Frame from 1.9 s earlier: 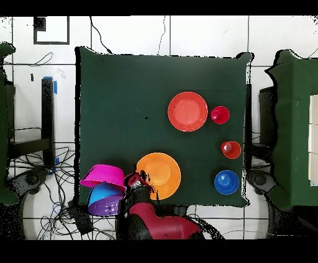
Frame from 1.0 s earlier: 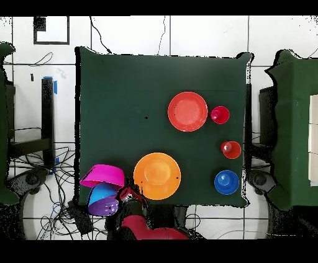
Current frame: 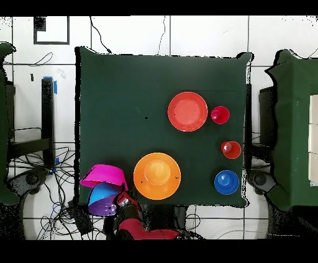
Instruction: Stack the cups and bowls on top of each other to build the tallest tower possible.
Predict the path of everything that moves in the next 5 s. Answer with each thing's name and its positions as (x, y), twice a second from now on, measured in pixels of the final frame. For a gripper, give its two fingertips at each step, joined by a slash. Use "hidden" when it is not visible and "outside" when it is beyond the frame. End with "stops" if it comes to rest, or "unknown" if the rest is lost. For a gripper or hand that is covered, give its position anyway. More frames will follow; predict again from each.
gripper: (126, 185)/(132, 190) (124, 188)/(130, 193) (117, 194)/(124, 199) (115, 205)/(122, 210) (115, 205)/(121, 210) (111, 203)/(117, 208) (110, 200)/(115, 206) (110, 192)/(116, 197) (110, 185)/(116, 190) (113, 185)/(113, 185) (115, 182)/(115, 182)

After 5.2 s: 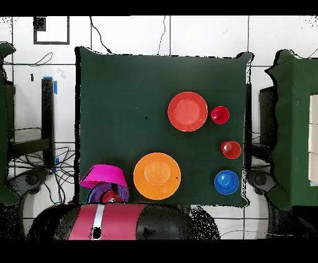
large magenta bowl: (104, 178) (106, 169) (107, 158) stops
glossy red bowl: (103, 180) (106, 169) (108, 157) stops
light blue bowl: (107, 197) (107, 208) (102, 214) hidden (72, 222) (66, 218) stops
purple bowl: (109, 199) (112, 210) (106, 218) hidden (67, 186) stops
gripper: (116, 182)/(116, 182) (127, 186)/(127, 186) (123, 181)/(123, 181) (118, 170)/(118, 170) (124, 168)/(124, 168) (137, 175)/(137, 175) (154, 180)/(160, 188) (160, 179)/(166, 187) (163, 174)/(169, 182) (163, 160)/(170, 168) (163, 154)/(169, 162)

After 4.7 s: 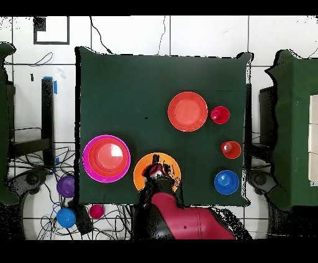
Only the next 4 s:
gripper: (161, 156)/(167, 164) (170, 157)/(175, 164) (180, 162)/(184, 170) (188, 164)/(192, 171) (188, 162)/(193, 170) (188, 161)/(193, 168) (196, 156)/(200, 164) (194, 153)/(198, 160) (186, 152)/(190, 159)

